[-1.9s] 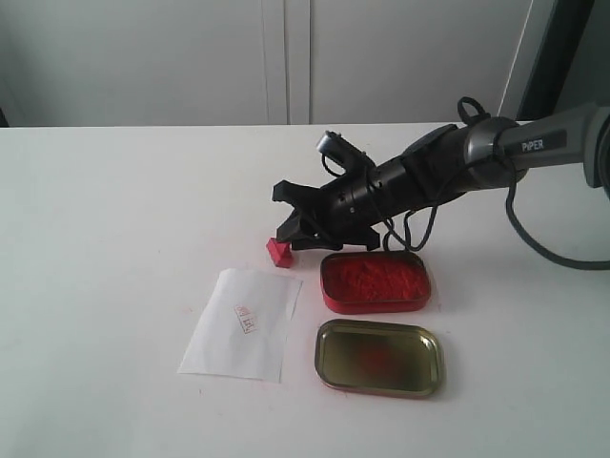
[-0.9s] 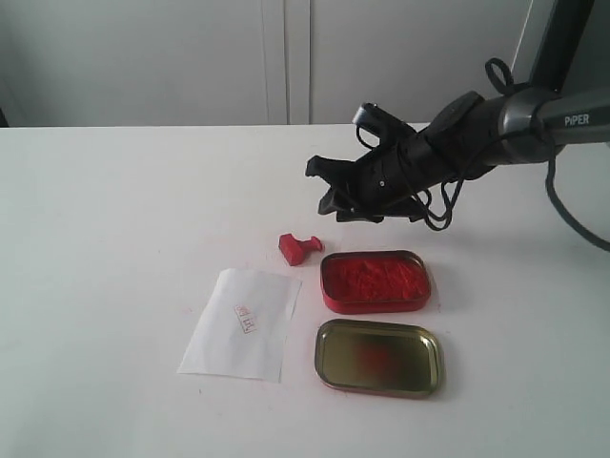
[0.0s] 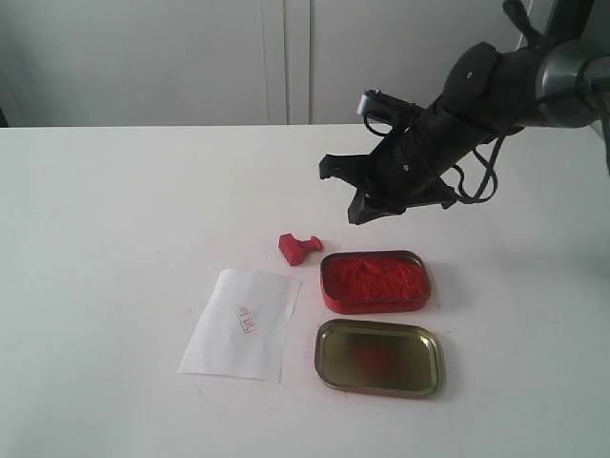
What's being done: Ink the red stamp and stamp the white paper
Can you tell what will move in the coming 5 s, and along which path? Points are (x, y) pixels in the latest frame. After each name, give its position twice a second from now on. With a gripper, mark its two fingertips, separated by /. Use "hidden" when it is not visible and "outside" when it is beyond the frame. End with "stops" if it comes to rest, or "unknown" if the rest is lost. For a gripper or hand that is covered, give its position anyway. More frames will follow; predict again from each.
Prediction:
robot's right gripper: (350, 220)/(350, 220) (368, 230)/(368, 230) (373, 226)/(373, 226) (412, 246)/(412, 246) (442, 235)/(442, 235) (525, 250)/(525, 250) (583, 269)/(583, 269) (586, 257)/(586, 257) outside outside outside

